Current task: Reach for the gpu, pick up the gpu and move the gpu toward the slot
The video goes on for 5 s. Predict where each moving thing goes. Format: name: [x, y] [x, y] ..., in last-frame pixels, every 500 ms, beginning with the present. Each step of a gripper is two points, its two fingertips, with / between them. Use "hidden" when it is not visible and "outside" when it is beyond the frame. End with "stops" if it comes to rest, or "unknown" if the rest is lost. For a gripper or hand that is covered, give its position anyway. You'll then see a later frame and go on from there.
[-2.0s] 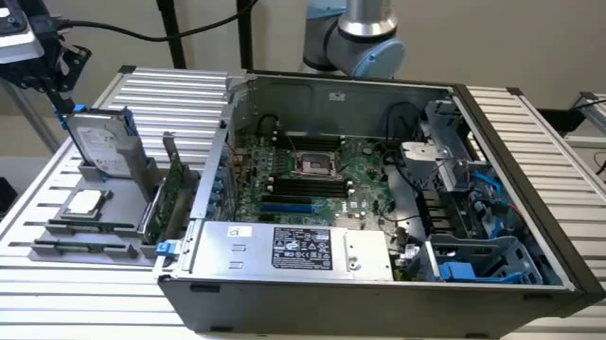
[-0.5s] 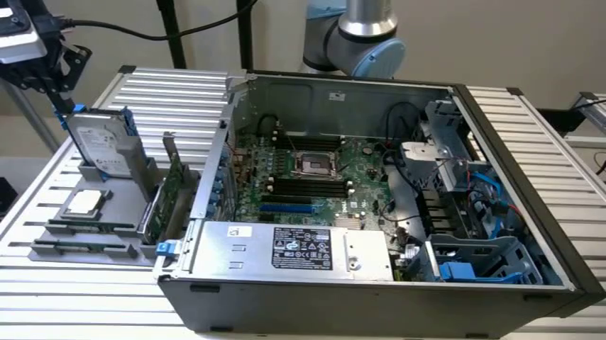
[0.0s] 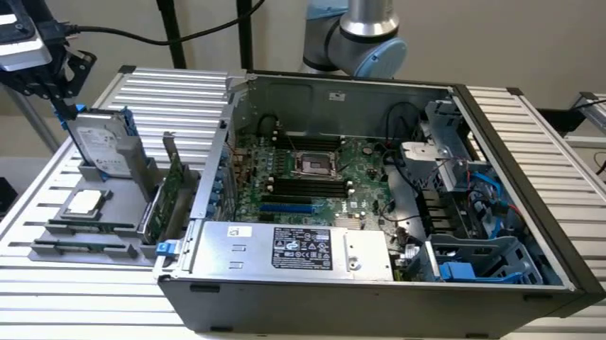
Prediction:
black two-finger gripper: [66, 119]/[74, 117] [74, 126]/[81, 125] [85, 135]/[92, 133] [98, 144]/[105, 143] [111, 153]/[119, 152] [124, 160]/[132, 159] [133, 165]/[141, 164] [135, 165]/[143, 164] stops

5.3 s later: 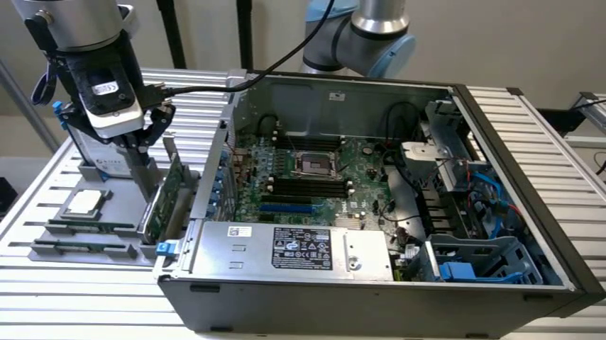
black two-finger gripper: [137, 166]/[146, 165] [136, 166]/[147, 165] [128, 164]/[153, 163] [128, 167]/[155, 166] [130, 171]/[157, 170] [132, 175]/[159, 174] [135, 179]/[160, 178] [137, 182]/[162, 181] [139, 186]/[164, 185] [142, 189]/[166, 188] [144, 192]/[169, 190]

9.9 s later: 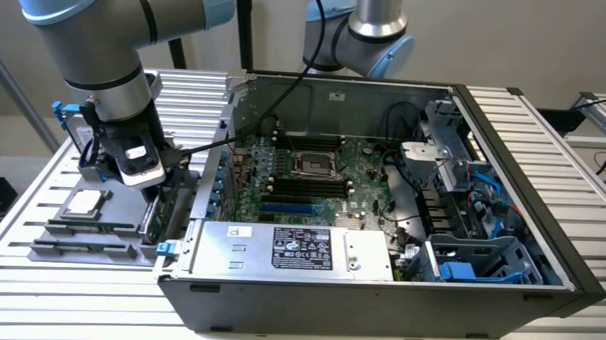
green graphics card: [162, 197] [161, 197] [160, 196] [157, 191] [152, 185] [148, 176] [146, 166] [147, 156] [156, 146] [168, 138] [182, 131]
black two-finger gripper: [151, 200]/[167, 199] [149, 198]/[165, 197] [148, 196]/[164, 195] [144, 189]/[161, 188] [140, 180]/[157, 179] [135, 170]/[152, 169] [134, 158]/[151, 157] [135, 146]/[152, 145] [144, 135]/[161, 134] [157, 123]/[175, 122] [172, 113]/[189, 112]

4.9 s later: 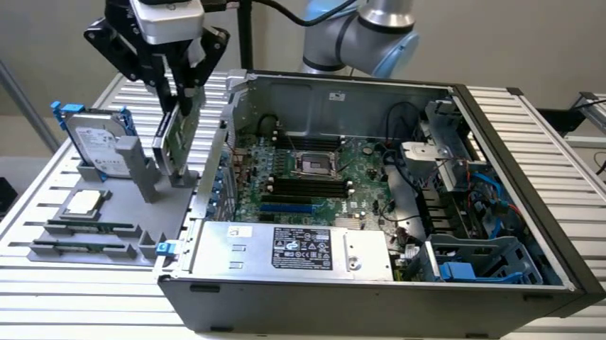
green graphics card: [178, 131] [196, 130] [213, 128] [232, 128] [252, 130] [272, 131] [293, 133] [311, 135] [330, 137] [339, 139] [344, 141]
black two-finger gripper: [168, 113]/[186, 112] [187, 112]/[205, 111] [207, 110]/[224, 110] [227, 110]/[244, 110] [246, 112]/[263, 112] [266, 114]/[283, 115] [285, 116]/[302, 117] [303, 118]/[321, 119] [322, 120]/[339, 121] [331, 122]/[348, 123] [336, 123]/[353, 124]

